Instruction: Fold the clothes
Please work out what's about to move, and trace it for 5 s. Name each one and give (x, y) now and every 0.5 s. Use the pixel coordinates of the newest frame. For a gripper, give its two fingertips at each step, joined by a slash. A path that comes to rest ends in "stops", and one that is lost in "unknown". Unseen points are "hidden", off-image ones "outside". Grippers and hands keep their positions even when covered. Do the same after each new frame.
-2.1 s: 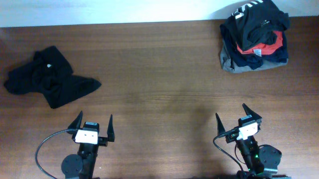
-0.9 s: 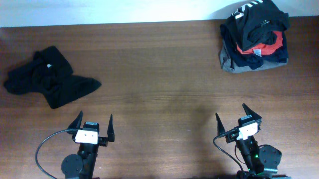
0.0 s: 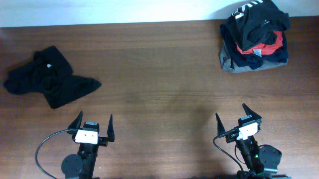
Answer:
black T-shirt: (51, 80) (51, 80) (51, 80) (51, 80) (51, 80) (51, 80) (51, 80) (51, 80) (51, 80) (52, 80) (85, 72)
robot's left gripper: (83, 112)/(111, 115) (83, 112)/(111, 115) (83, 111)/(111, 114) (78, 89)/(105, 92) (78, 63)/(103, 62) (52, 58)/(76, 54) (35, 72)/(55, 65) (45, 81)/(51, 78) (48, 86)/(48, 86) (58, 60)/(58, 60) (94, 28)/(94, 28)
robot's right gripper: (217, 113)/(243, 104) (219, 111)/(245, 102) (218, 111)/(244, 101) (223, 97)/(251, 86) (223, 62)/(246, 56) (211, 62)/(226, 59) (210, 64)/(224, 61) (210, 65)/(224, 62) stops

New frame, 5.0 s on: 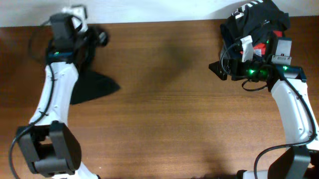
black T-shirt: (85, 72) (141, 42) (133, 41) (120, 43) (141, 47) (106, 62) (134, 42) (114, 52) (115, 50) (115, 52) (115, 56)
robot's left gripper: (94, 28)/(94, 28) outside outside outside outside outside outside outside outside outside outside
robot's right gripper: (210, 66)/(225, 64) (210, 66)/(225, 65) (209, 66)/(223, 65) (199, 67)/(211, 63) (190, 62)/(202, 56) (156, 78)/(165, 67) (139, 79)/(152, 67) (121, 74)/(138, 64) (122, 79)/(138, 70) (116, 84)/(132, 73) (112, 86)/(128, 75)

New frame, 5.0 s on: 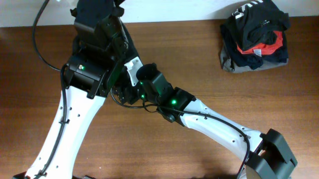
black T-shirt: (115, 56) (122, 57) (135, 58) (145, 58) (144, 52) (134, 52) (126, 88) (134, 81) (142, 74) (146, 70) (147, 74)
robot's left gripper: outside outside outside (80, 11)/(80, 11) (60, 10)/(60, 10) (19, 17)/(19, 17) (4, 40)/(4, 40) (71, 22)/(71, 22) (98, 26)/(98, 26) (99, 9)/(105, 7) (96, 29)/(118, 31)
robot's right gripper: (112, 86)/(128, 75) (119, 86)/(121, 85) (157, 69)/(157, 69) (202, 48)/(202, 48) (222, 22)/(222, 22) (237, 29)/(237, 29) (247, 45)/(248, 44) (217, 43)/(217, 43) (201, 41)/(201, 41) (204, 26)/(210, 25) (201, 41)/(221, 40)

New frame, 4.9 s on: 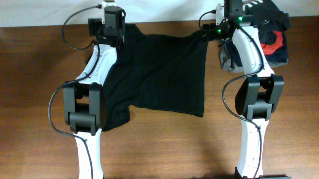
black T-shirt: (147, 74) (147, 74) (147, 74) (147, 74) (147, 74) (147, 74) (147, 74) (147, 74) (153, 75) (155, 75) (159, 76)
robot's left gripper: (92, 20)/(114, 19) (95, 46)/(122, 46) (89, 72)/(118, 69) (97, 99)/(123, 96) (101, 113)/(125, 110) (107, 116)/(122, 114) (114, 118)/(115, 118) (115, 117)/(115, 117) (115, 117)/(115, 117) (108, 99)/(108, 99) (85, 72)/(94, 70)
robot's right gripper: (202, 35)/(222, 34) (201, 57)/(222, 58) (215, 50)/(241, 51) (206, 85)/(229, 87) (190, 105)/(206, 105) (192, 110)/(205, 110) (193, 112)/(203, 112) (201, 113)/(201, 113) (222, 111)/(222, 111) (229, 111)/(230, 111) (233, 112)/(233, 112)

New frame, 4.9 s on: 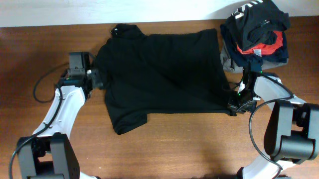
black T-shirt: (159, 76) (159, 76) (159, 76) (159, 76) (158, 76) (157, 78) (157, 79) (157, 79) (154, 81) (150, 84) (147, 87)
robot's left gripper: (87, 78)/(92, 77) (93, 81)/(104, 79) (97, 86)/(107, 83) (102, 84)/(102, 84) (88, 87)/(88, 87) (72, 91)/(72, 91) (63, 96)/(74, 91) (90, 82)/(94, 81) (106, 87)/(106, 87) (108, 99)/(108, 99) (90, 112)/(90, 112)
robot's right gripper: (233, 112)/(233, 112) (233, 112)/(233, 112) (233, 112)/(233, 112) (233, 112)/(233, 112) (233, 112)/(234, 112) (234, 112)/(234, 112) (233, 105)/(245, 109) (214, 96)/(229, 99) (216, 101)/(216, 101) (215, 103)/(215, 103) (219, 103)/(220, 103)

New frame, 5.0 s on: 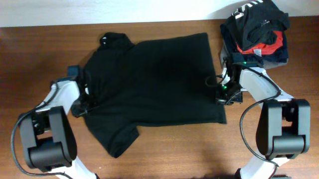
black T-shirt: (147, 87) (141, 90) stops
robot's left gripper: (90, 112)/(90, 112) (82, 115)/(85, 114) (80, 84)/(99, 80) (87, 32)/(106, 32) (88, 37)/(103, 35) (98, 39)/(104, 38) (96, 39)/(103, 38) (96, 41)/(101, 41) (95, 42)/(97, 42) (93, 33)/(93, 33) (92, 28)/(92, 28)
robot's right gripper: (219, 103)/(220, 103) (222, 104)/(222, 104) (217, 76)/(231, 78) (202, 42)/(218, 41) (199, 48)/(214, 46) (196, 50)/(211, 48) (196, 50)/(211, 48) (196, 50)/(211, 48) (196, 50)/(211, 48) (197, 38)/(210, 35) (193, 34)/(205, 31)

